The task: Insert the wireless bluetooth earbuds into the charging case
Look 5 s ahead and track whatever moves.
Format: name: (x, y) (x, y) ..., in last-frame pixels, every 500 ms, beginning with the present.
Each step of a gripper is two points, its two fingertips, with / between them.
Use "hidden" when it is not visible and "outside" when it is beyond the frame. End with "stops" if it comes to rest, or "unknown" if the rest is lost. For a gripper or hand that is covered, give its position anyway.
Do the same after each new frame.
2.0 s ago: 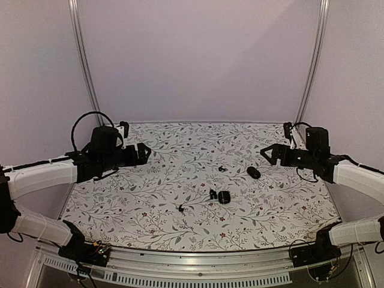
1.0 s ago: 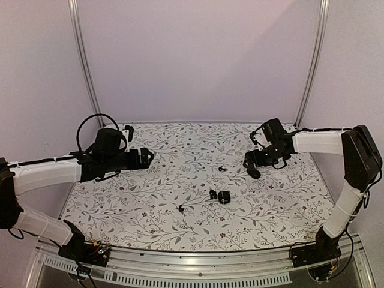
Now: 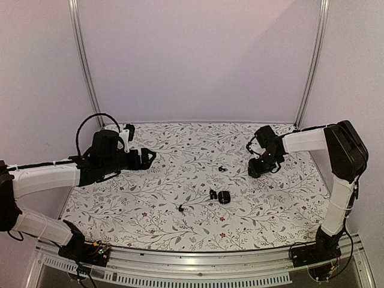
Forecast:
black oval charging case: (254, 172) (240, 160) (224, 151) (217, 148) (215, 152) (214, 151) (212, 150) (206, 148) (187, 146) (199, 171) (202, 173)
robot's left gripper: (136, 155)/(155, 155) (147, 154)/(164, 156) (183, 152)/(203, 159) (204, 154)/(222, 164) (204, 150)/(220, 158) (205, 148)/(218, 156) (207, 148)/(213, 151) (204, 149)/(210, 153) (184, 147)/(187, 153) (197, 171)/(198, 177) (201, 174)/(201, 180)
robot's right gripper: (250, 173)/(258, 171) (228, 153)/(235, 153) (214, 146)/(219, 150) (213, 144)/(217, 150) (211, 148)/(215, 154) (209, 148)/(212, 155) (208, 146)/(210, 155) (219, 138)/(225, 151) (223, 155)/(227, 148) (217, 174)/(214, 161) (213, 183)/(210, 172)

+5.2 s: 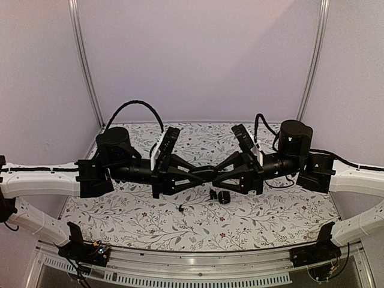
black oval charging case: (203, 174) (205, 173) (206, 172) (207, 169) (208, 165) (208, 166) (209, 172) (209, 174) (208, 177) stops
robot's left gripper: (202, 173)/(202, 179) (204, 174)/(204, 179) (206, 172)/(206, 178) (207, 170)/(206, 176) (207, 166)/(207, 172) (207, 163)/(207, 175) (199, 154)/(203, 174) (204, 159)/(208, 175) (202, 156)/(207, 170) (200, 156)/(203, 168) (202, 164)/(204, 173)
robot's right gripper: (213, 184)/(210, 175) (211, 182)/(209, 176) (211, 182)/(208, 174) (211, 180)/(208, 171) (211, 177)/(208, 167) (211, 175)/(209, 169) (212, 180)/(211, 173) (211, 182)/(211, 175) (212, 187)/(211, 180) stops

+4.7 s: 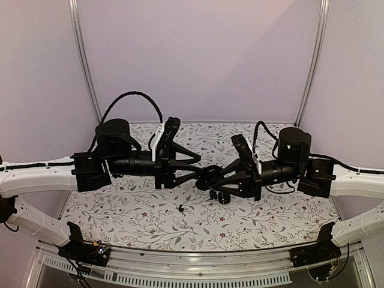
robot's left gripper: (200, 159)/(202, 171) (206, 166)/(207, 173) (209, 172)/(210, 175) (210, 172)/(210, 174) (210, 168)/(210, 170) (211, 166)/(211, 168) stops

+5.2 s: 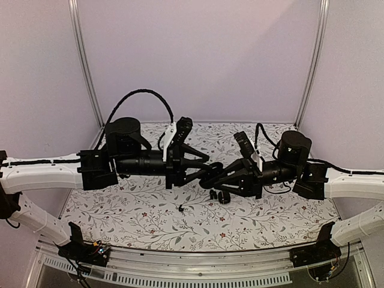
black oval charging case: (212, 176) (222, 176) (231, 177) (236, 171) (237, 169) (239, 169) (239, 171) stops
robot's left gripper: (209, 159)/(212, 169) (188, 148)/(193, 165) (176, 149)/(182, 159) (194, 154)/(203, 160) (202, 176)/(209, 181) (205, 189)/(212, 196) (207, 190)/(214, 198) (205, 187)/(209, 191) (194, 192)/(198, 197) (210, 191)/(214, 198) (212, 194)/(215, 201)
robot's right gripper: (215, 185)/(213, 180) (223, 191)/(222, 185) (234, 187)/(233, 179) (237, 180)/(237, 173) (240, 175)/(240, 169) (240, 179)/(240, 173) (242, 182)/(241, 176) stops

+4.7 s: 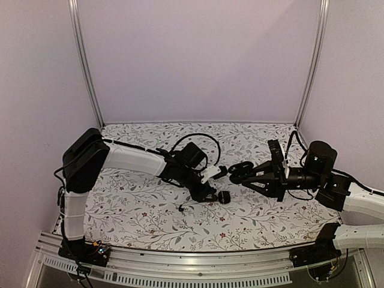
black earbud: (214, 197) (215, 197) hidden (185, 196) (185, 196) (185, 196) (187, 197) (190, 195) stops
robot's left gripper: (212, 194)/(215, 200) (215, 194)/(218, 200) (202, 195)/(204, 199) (183, 192)/(190, 195) (182, 174)/(195, 183) (172, 183)/(180, 196) (175, 186)/(183, 198) (185, 187)/(192, 196) (179, 177)/(186, 183) (182, 178)/(189, 184) (183, 182)/(189, 188)

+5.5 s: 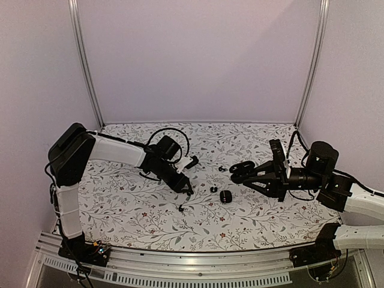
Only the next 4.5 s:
black oval charging case: (242, 172) (242, 172) (243, 172) (241, 172) (238, 174) (235, 175) (234, 174) (234, 173) (234, 170) (236, 166)
black earbud: (190, 193) (191, 194) (188, 193) (190, 161) (206, 175) (219, 179) hidden hidden (229, 174) (230, 172)
robot's left gripper: (185, 186)/(191, 191) (190, 190)/(194, 194) (189, 192)/(189, 192) (187, 161)/(187, 161) (196, 182)/(196, 182) (221, 179)/(221, 179) (226, 177)/(226, 177) (229, 176)/(229, 176) (223, 169)/(224, 180) (183, 134)/(188, 146)
robot's right gripper: (244, 182)/(244, 175) (244, 181)/(244, 175) (245, 182)/(244, 176) (243, 184)/(241, 175) (239, 185)/(237, 176) (237, 187)/(235, 177) (236, 185)/(234, 175) (236, 184)/(234, 175) (236, 181)/(235, 171) (236, 177)/(236, 168)

